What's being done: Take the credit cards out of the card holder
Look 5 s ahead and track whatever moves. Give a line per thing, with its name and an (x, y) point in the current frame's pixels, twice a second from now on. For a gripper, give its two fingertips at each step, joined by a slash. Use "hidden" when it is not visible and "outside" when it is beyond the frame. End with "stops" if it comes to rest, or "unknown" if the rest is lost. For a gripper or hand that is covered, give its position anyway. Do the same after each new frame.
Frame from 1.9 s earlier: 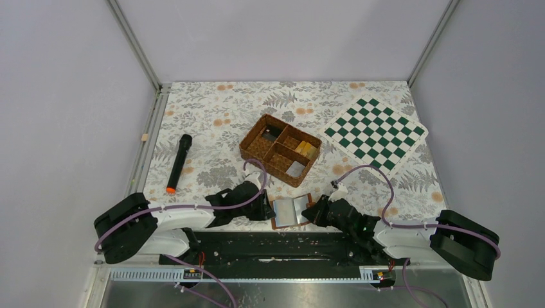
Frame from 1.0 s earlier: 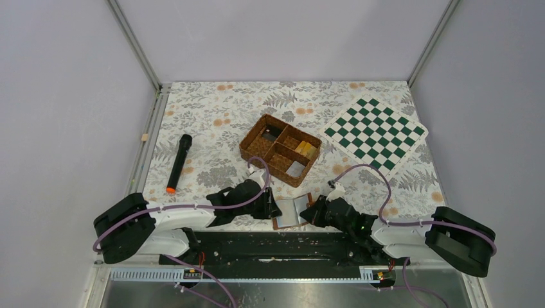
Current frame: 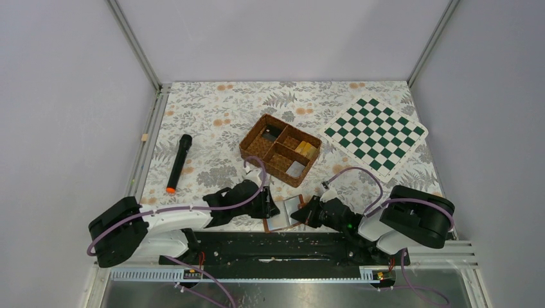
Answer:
robot's right gripper: (292, 214)/(292, 215) (292, 215)/(292, 215) (292, 215)/(292, 215) (292, 215)/(292, 215) (291, 215)/(292, 215) (290, 214)/(292, 215) (292, 211)/(300, 212) (302, 202)/(308, 203) (287, 209)/(298, 209) (283, 214)/(294, 214) (282, 214)/(289, 214)

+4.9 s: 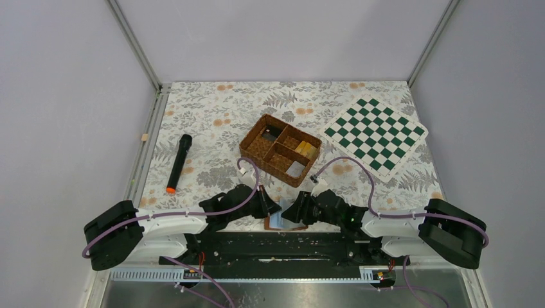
robot's left gripper: (281, 208)/(281, 208) (280, 208)/(280, 208) (279, 208)/(279, 208) (279, 209)/(279, 209) (279, 209)/(279, 209) (276, 211)/(279, 210) (267, 209)/(278, 208) (280, 207)/(284, 207) (283, 214)/(286, 214) (280, 212)/(284, 212) (275, 215)/(278, 214)
robot's right gripper: (282, 214)/(289, 214) (289, 211)/(293, 211) (294, 211)/(298, 211) (299, 214)/(304, 214) (293, 214)/(303, 213) (289, 215)/(300, 213) (289, 217)/(299, 216) (292, 215)/(299, 214) (298, 216)/(307, 215) (290, 211)/(297, 210) (282, 216)/(288, 215)

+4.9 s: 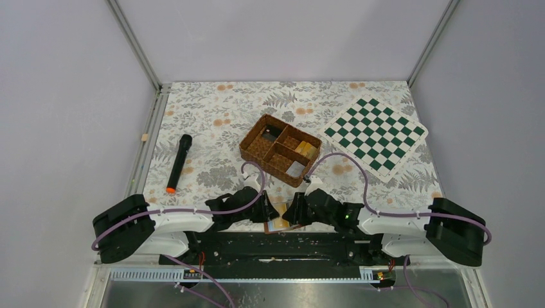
gold credit card: (281, 216) (282, 216) (282, 216) (279, 216) (280, 216) (282, 215) (287, 213) (292, 211) (296, 211) stops
robot's left gripper: (276, 215)/(278, 214) (276, 214)/(278, 214) (275, 215)/(278, 214) (276, 215)/(278, 214) (269, 215)/(272, 215) (270, 215)/(272, 214) (270, 214)/(272, 214) (270, 214)/(272, 214) (269, 212)/(273, 211) (277, 207)/(282, 207) (276, 204)/(284, 204)
robot's right gripper: (282, 216)/(288, 215) (283, 215)/(289, 215) (282, 214)/(288, 215) (282, 214)/(285, 214) (284, 215)/(287, 216) (283, 215)/(286, 216) (287, 215)/(287, 215) (295, 213)/(295, 213) (302, 212)/(302, 212) stops

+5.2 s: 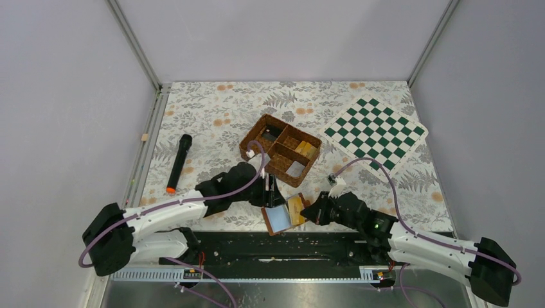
gold credit card: (296, 211) (288, 224) (288, 228) (286, 199) (285, 186) (286, 186) (288, 193) (281, 214) (277, 224) (277, 225) (278, 219)
robot's left gripper: (274, 199)/(285, 201) (284, 209)/(290, 214) (289, 216)/(289, 216) (281, 189)/(281, 189) (277, 176)/(277, 176) (279, 179)/(279, 179) (271, 190)/(275, 188) (274, 199)/(278, 202) (278, 215)/(278, 216) (277, 216)/(277, 216) (276, 209)/(276, 209)
robot's right gripper: (301, 212)/(301, 212) (293, 221)/(293, 221) (292, 225)/(294, 223) (296, 205)/(300, 203) (292, 197)/(293, 197) (293, 194)/(294, 194) (296, 197)/(296, 197) (290, 223)/(290, 223) (288, 226)/(288, 226) (287, 227)/(287, 227) (291, 224)/(293, 214)

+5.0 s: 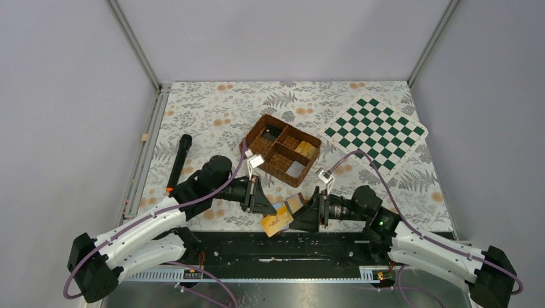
gold credit card: (278, 221) (287, 174) (304, 151) (307, 146) (307, 147) (306, 149) (303, 150) stops
robot's left gripper: (277, 212)/(277, 212) (286, 160)/(286, 160) (305, 142)/(305, 142) (306, 137)/(306, 137) (306, 141)/(306, 141) (306, 141)/(307, 141) (303, 142)/(307, 141) (301, 140)/(306, 140) (285, 147)/(290, 147) (278, 204)/(283, 204) (278, 209)/(283, 208)
robot's right gripper: (290, 225)/(291, 216) (314, 204)/(322, 196) (321, 198)/(335, 192) (322, 195)/(337, 189) (322, 195)/(337, 189) (322, 194)/(338, 189) (323, 193)/(339, 188) (317, 194)/(336, 190) (301, 203)/(309, 200) (294, 208)/(311, 203) (297, 209)/(307, 207)

